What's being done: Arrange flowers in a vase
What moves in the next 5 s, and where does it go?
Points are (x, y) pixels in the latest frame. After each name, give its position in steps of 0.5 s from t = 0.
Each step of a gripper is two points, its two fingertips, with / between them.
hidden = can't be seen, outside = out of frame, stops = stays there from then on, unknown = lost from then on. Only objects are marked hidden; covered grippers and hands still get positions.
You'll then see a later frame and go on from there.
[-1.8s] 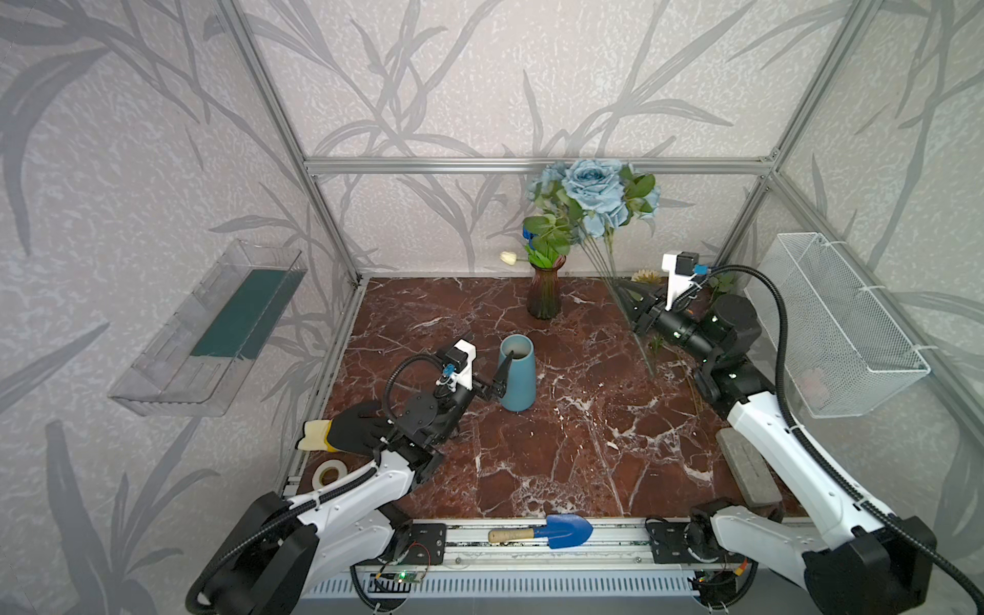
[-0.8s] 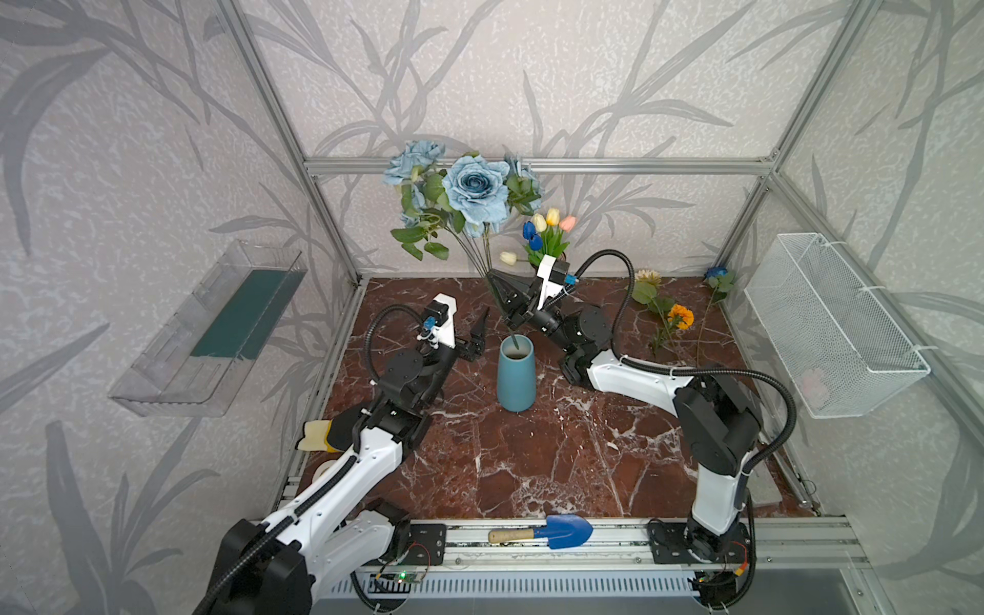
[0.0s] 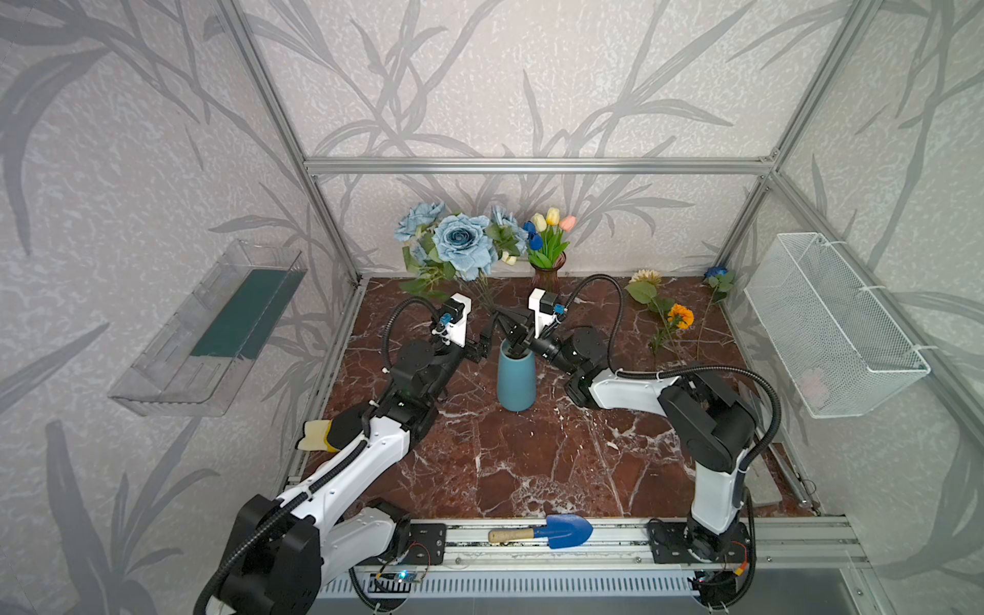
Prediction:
pale blue rose bouquet: (463, 263) (489, 288) (492, 292) (493, 296) stops
robot's left gripper: (467, 298)/(496, 313) (470, 299)/(498, 314) (471, 305)/(499, 320) (469, 321)/(497, 335) (454, 331)/(485, 344) (462, 360)/(492, 377) (475, 368)/(503, 388) stops
robot's right gripper: (493, 308)/(493, 308) (507, 334)/(514, 323) (557, 325)/(568, 314) (619, 292)/(635, 292) (650, 314)/(664, 317) (662, 340)/(675, 341) (666, 345)/(676, 346) (664, 345)/(665, 345) (662, 331)/(662, 331) (660, 345)/(669, 346) (662, 347)/(663, 347)

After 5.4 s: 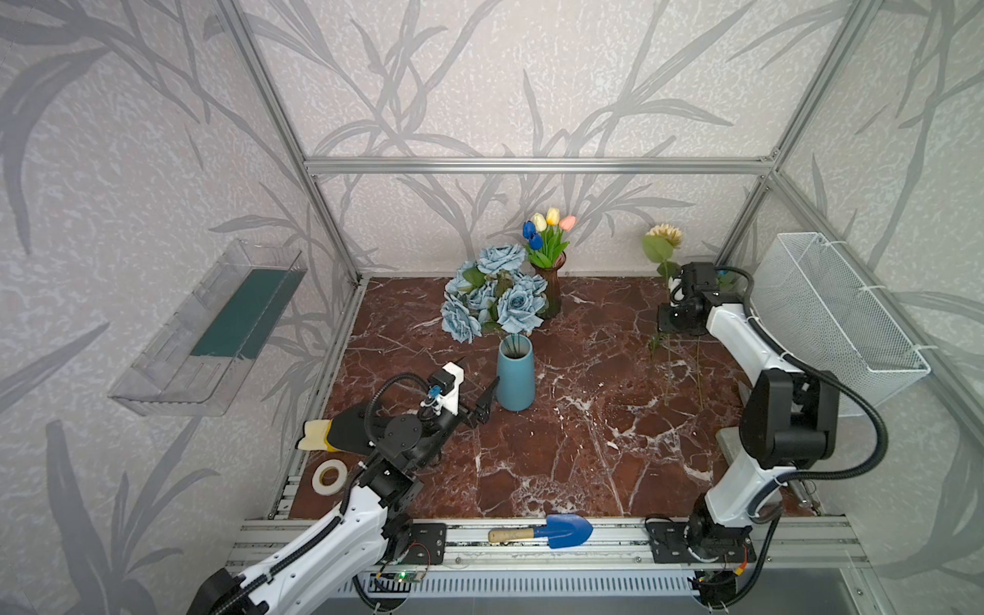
cream sunflower: (669, 277) (609, 246) (573, 218) (558, 204) (546, 220) (511, 285) (480, 311) (465, 317) stops
robot's left gripper: (468, 359)/(498, 378) (463, 354)/(495, 373) (460, 351)/(493, 371) (460, 351)/(493, 370) (461, 351)/(494, 370) (462, 352)/(495, 370) (463, 352)/(496, 370) (448, 356)/(484, 369) stops
robot's right gripper: (664, 323)/(664, 323) (610, 305)/(611, 305) (541, 294)/(542, 294) (533, 278)/(533, 277) (526, 290)/(527, 290) (515, 331)/(522, 319) (541, 332)/(556, 311) (619, 298)/(641, 297) (637, 316)/(659, 320) (655, 331)/(675, 334) (650, 342)/(663, 344)

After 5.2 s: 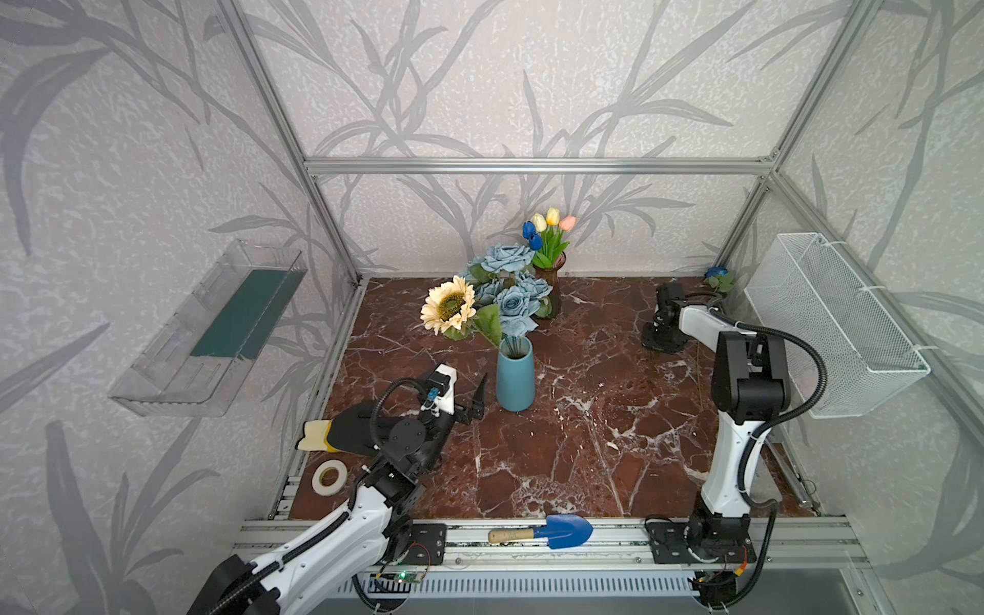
orange flower: hidden hidden (637, 260) (611, 251) (592, 248) (573, 255) (558, 267) (545, 284) (548, 295) stops
robot's right gripper: (648, 347)/(659, 349) (649, 349)/(650, 349) (617, 300)/(618, 300) (597, 298)/(597, 297) (560, 286)/(560, 286) (540, 288)/(540, 288) (532, 303)/(532, 303) (523, 330)/(523, 328) (530, 347)/(545, 327) (604, 297)/(632, 287) (662, 309)/(688, 311)

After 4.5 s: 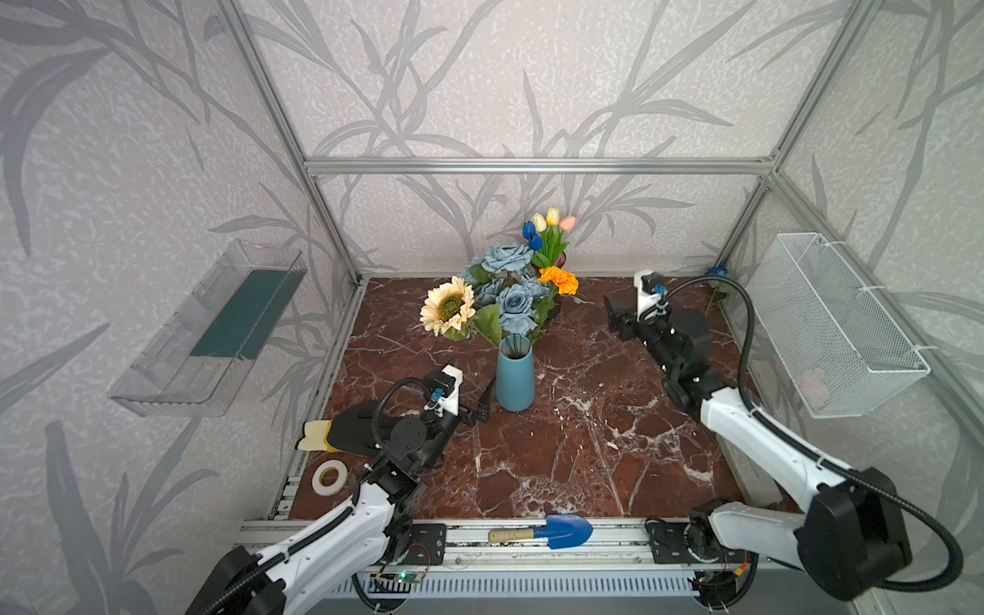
deep blue rose: (713, 297) (713, 297) (713, 297) hidden hidden (629, 311) (627, 263) (642, 202) (629, 195) (574, 221) (538, 255)
robot's right gripper: (604, 297)/(632, 287) (663, 309)/(688, 311) (685, 313)/(708, 318) (691, 324)/(707, 329) (680, 328)/(680, 328) (620, 354)/(620, 354) (611, 311)/(611, 311) (589, 295)/(589, 295) (560, 290)/(560, 290) (534, 296)/(534, 296) (514, 331)/(514, 331)

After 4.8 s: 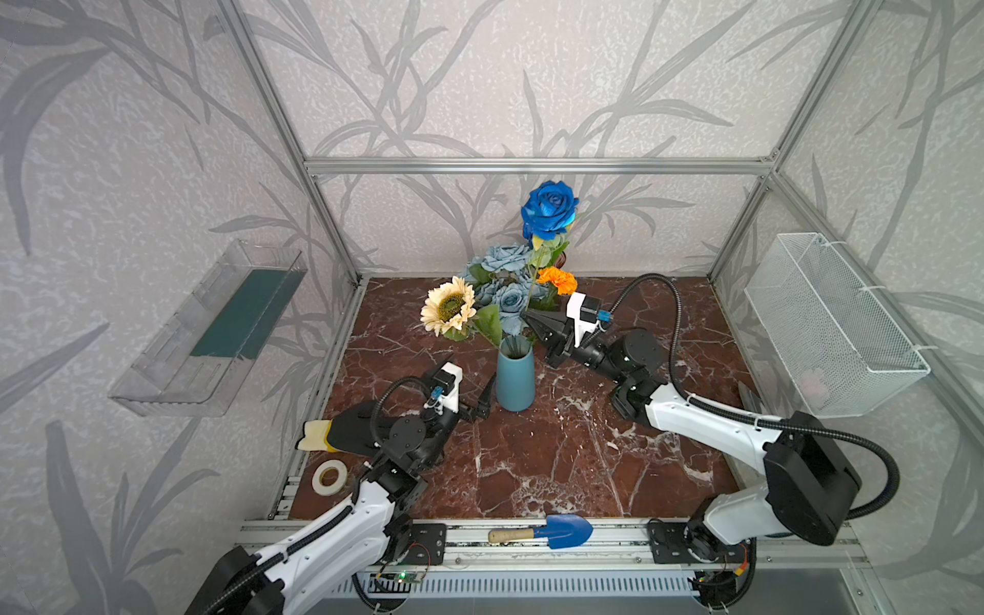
pale blue rose bouquet: (507, 297) (506, 297) (506, 297) (507, 297) (507, 297) (506, 297) (508, 295) (491, 274) (466, 245) (460, 233) (458, 229)
cream sunflower: (466, 318) (465, 318) (464, 318) (465, 318) (465, 317) (460, 313) (461, 309) (447, 287) (429, 253) (424, 235) (423, 229)
orange flower: (549, 294) (549, 309) (546, 319) (549, 310) (550, 304) (550, 304) (552, 302) (531, 277) (506, 243) (499, 229) (497, 224)
deep blue rose: (544, 237) (528, 282) (518, 271) (580, 303) (619, 330) (618, 341) (619, 346) (590, 315) (553, 268) (545, 246) (543, 238)
teal vase: (517, 374) (517, 374) (517, 374) (517, 374) (517, 374) (517, 374) (517, 373) (503, 349) (485, 314) (480, 301) (478, 297)
robot's left gripper: (458, 355)/(496, 374) (463, 358)/(500, 377) (471, 353)/(507, 373) (482, 347)/(517, 369) (499, 341)/(531, 363) (508, 340)/(535, 359) (509, 341)/(534, 358) (497, 320)/(522, 334) (471, 279)/(495, 289) (467, 266)/(490, 276) (467, 265)/(491, 275)
robot's right gripper: (522, 313)/(522, 313) (514, 339)/(515, 337) (522, 350)/(526, 344) (525, 352)/(532, 340) (537, 370)/(551, 347) (540, 376)/(557, 351) (547, 380)/(564, 354) (552, 379)/(570, 355) (561, 379)/(580, 354) stops

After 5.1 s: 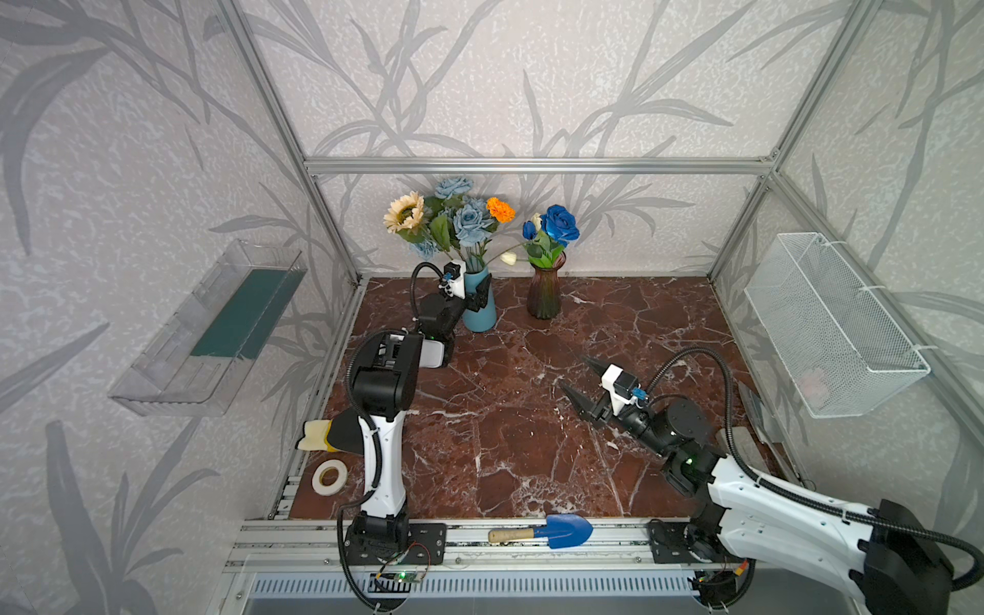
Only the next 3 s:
robot's left gripper: (467, 266)/(490, 275) (462, 269)/(492, 281) (457, 276)/(488, 289) (454, 308)/(490, 321) (368, 358)/(411, 345) (385, 374)/(423, 368) (384, 349)/(421, 345)
robot's right gripper: (561, 383)/(580, 358) (560, 384)/(579, 359) (560, 385)/(581, 358) (562, 371)/(598, 342) (607, 347)/(649, 338) (634, 370)/(672, 365) (632, 350)/(668, 345)

